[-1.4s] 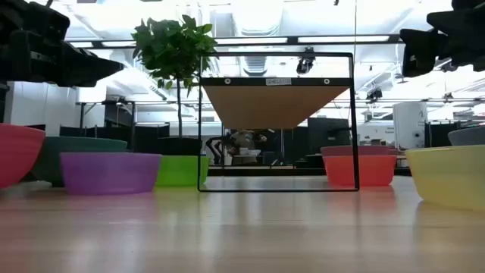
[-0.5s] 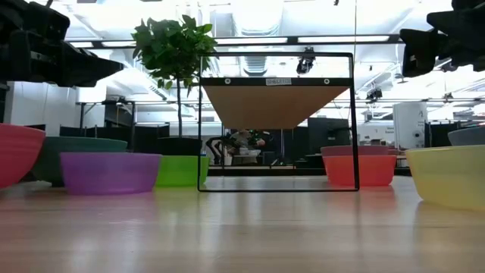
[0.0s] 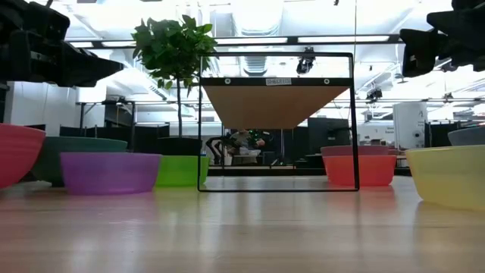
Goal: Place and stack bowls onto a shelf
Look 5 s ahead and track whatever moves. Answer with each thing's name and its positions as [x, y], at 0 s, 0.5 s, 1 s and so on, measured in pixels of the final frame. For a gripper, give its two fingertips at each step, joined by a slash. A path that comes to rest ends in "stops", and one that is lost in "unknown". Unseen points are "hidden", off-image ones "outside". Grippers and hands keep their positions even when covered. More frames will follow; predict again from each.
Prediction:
dark green bowl: [78, 161] [78, 161] [78, 161] [78, 161] [78, 161] [78, 161] [78, 161] [78, 161] [78, 161] [78, 161] [83, 131]
robot's left gripper: [121, 68]/[119, 68] [121, 68]/[119, 68] [121, 68]/[119, 68] [115, 19]/[113, 14] [118, 21]/[116, 15] [102, 81]/[103, 77] [90, 109]/[93, 107] [87, 131]/[96, 131] [90, 141]/[97, 143] [91, 152]/[94, 154] [102, 125]/[102, 125]
robot's right gripper: [424, 36]/[400, 48] [424, 36]/[400, 48] [423, 33]/[400, 48] [418, 6]/[397, 29] outside/[375, 10] outside outside/[350, 15] outside outside outside outside

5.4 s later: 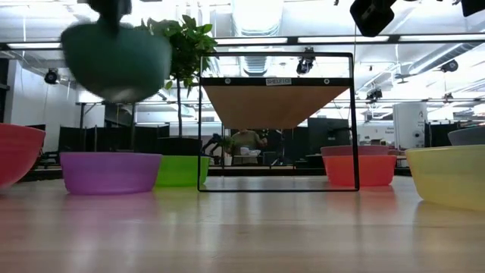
dark green bowl: [116, 61] [203, 12] [253, 27] [257, 64] [260, 77] [263, 89] hidden hidden hidden hidden hidden
robot's left gripper: [120, 34]/[120, 34] outside [241, 16]/[241, 16] [252, 54]/[252, 54] [258, 59]/[258, 59] [260, 83]/[260, 83] [260, 85]/[261, 85] [248, 65]/[249, 66] [234, 15]/[234, 6] outside outside
robot's right gripper: outside outside outside outside outside outside outside outside outside/[352, 7] [349, 23]/[349, 50] [333, 34]/[337, 56]

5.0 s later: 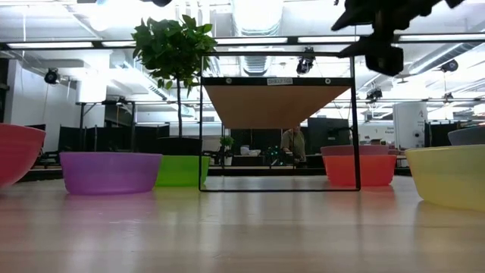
robot's left gripper: outside outside outside outside [193, 20]/[194, 11] [192, 23]/[192, 10] [183, 22]/[182, 11] [180, 11]/[180, 2] [162, 18]/[160, 8] stops
robot's right gripper: [333, 34]/[337, 56] [391, 85]/[407, 90] [374, 94]/[389, 99] [337, 73]/[349, 82] [351, 94]/[365, 101] [367, 116]/[381, 118] [372, 112]/[386, 116] [372, 108]/[388, 114] [370, 112]/[386, 117] [378, 142]/[394, 143] [375, 159]/[389, 160]

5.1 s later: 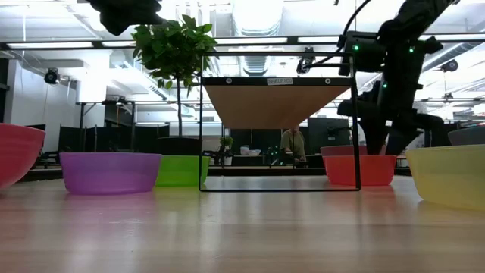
translucent red-orange bowl: [359, 170] [351, 170] [346, 117] [333, 61] [300, 65] [268, 68] [270, 77] stops
robot's left gripper: [161, 19]/[159, 9] [162, 19]/[160, 9] [162, 19]/[160, 9] [162, 18]/[160, 8] [162, 18]/[160, 8] [162, 18]/[160, 8] [162, 20]/[160, 10] [152, 46]/[151, 30] [124, 74]/[127, 57] [43, 43]/[44, 27] [39, 65]/[21, 54]
robot's right gripper: [373, 162]/[386, 163] [373, 162]/[373, 162] [365, 111]/[365, 111] [348, 63]/[348, 63] [298, 83]/[298, 83] [285, 95]/[287, 96] [284, 84]/[291, 89] [290, 44]/[295, 50] outside/[299, 1] [315, 8]/[313, 18] outside/[314, 9]

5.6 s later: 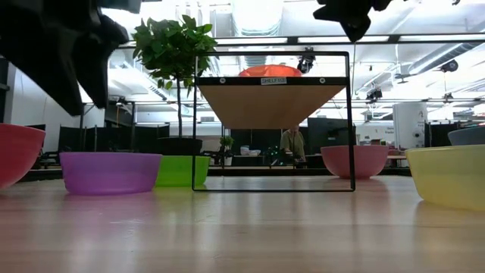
translucent purple bowl: [111, 173] [111, 173] [111, 173] [113, 172] [117, 173] [117, 173] [119, 155] [121, 117] [124, 79] [182, 36] [240, 37]
robot's left gripper: [102, 108]/[81, 114] [113, 138]/[96, 145] [110, 164]/[93, 171] [106, 163]/[104, 164] [100, 103]/[100, 103] [104, 138]/[93, 140] [102, 170]/[87, 177] [95, 168]/[95, 168] [97, 86]/[97, 86] [172, 29]/[172, 29] [237, 34]/[237, 34]
robot's right gripper: [318, 4]/[315, 15] [321, 9]/[317, 20] [325, 8]/[320, 20] outside/[326, 12] stops

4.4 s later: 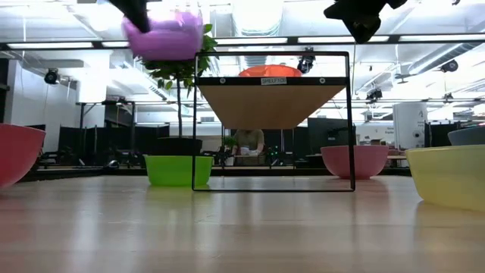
translucent purple bowl: [163, 36] [233, 37] [259, 37] [262, 48] [267, 64] [270, 74] stops
robot's left gripper: [147, 32]/[147, 32] [226, 35]/[226, 35] [254, 30]/[254, 30] [259, 48]/[259, 48] [259, 49]/[258, 49] [254, 44]/[251, 42] [213, 35]/[210, 30] [195, 17]/[192, 11] [184, 29]/[182, 26] [184, 37]/[182, 34] [183, 38]/[182, 35]
robot's right gripper: outside/[327, 12] outside/[327, 12] outside/[327, 13] outside/[328, 13] outside/[328, 13] outside/[326, 12] [297, 5]/[296, 10] [295, 21]/[295, 21] [323, 67]/[324, 67] [370, 112]/[370, 112] [365, 130]/[366, 133]

